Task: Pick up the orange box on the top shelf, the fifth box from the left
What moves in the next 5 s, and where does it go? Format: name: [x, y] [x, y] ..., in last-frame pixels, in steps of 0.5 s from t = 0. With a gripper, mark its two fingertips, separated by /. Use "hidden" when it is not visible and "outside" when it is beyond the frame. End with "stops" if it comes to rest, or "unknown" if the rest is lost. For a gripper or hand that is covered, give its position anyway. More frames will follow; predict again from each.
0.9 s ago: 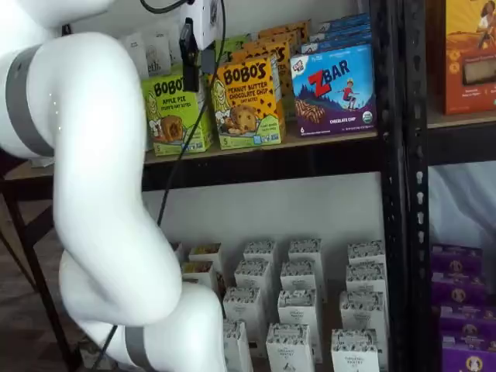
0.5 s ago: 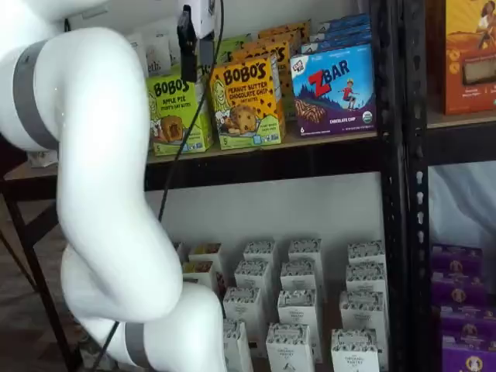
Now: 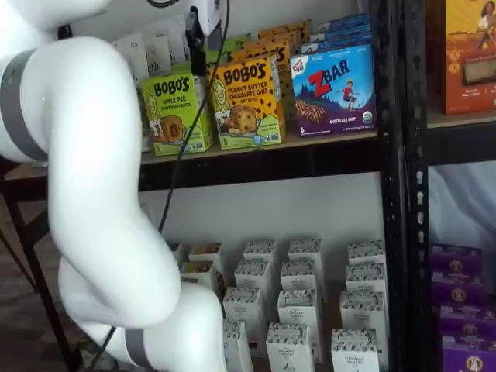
gripper: [201, 72]/[215, 49] [223, 63]/[235, 40] [230, 61]/[241, 39] [234, 67]/[244, 44] [241, 76]/[251, 55] [245, 82]/[254, 61] [247, 87]/[256, 67] [249, 90]/[257, 73] stops

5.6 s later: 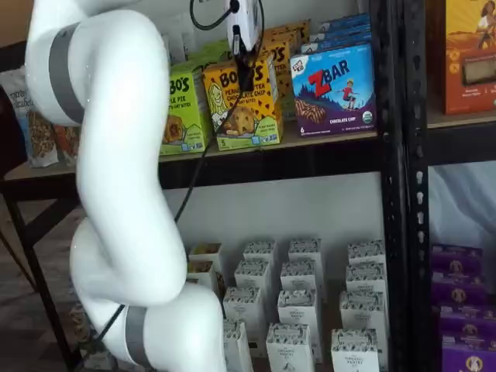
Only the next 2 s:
orange Bobo's peanut butter chocolate chip box: [243, 102] [236, 99] [224, 97] [206, 99] [197, 108]
gripper: [249, 85]/[253, 78] [244, 81]/[247, 74] [230, 80]/[234, 73] [211, 79]/[215, 71] [203, 94]/[208, 85]

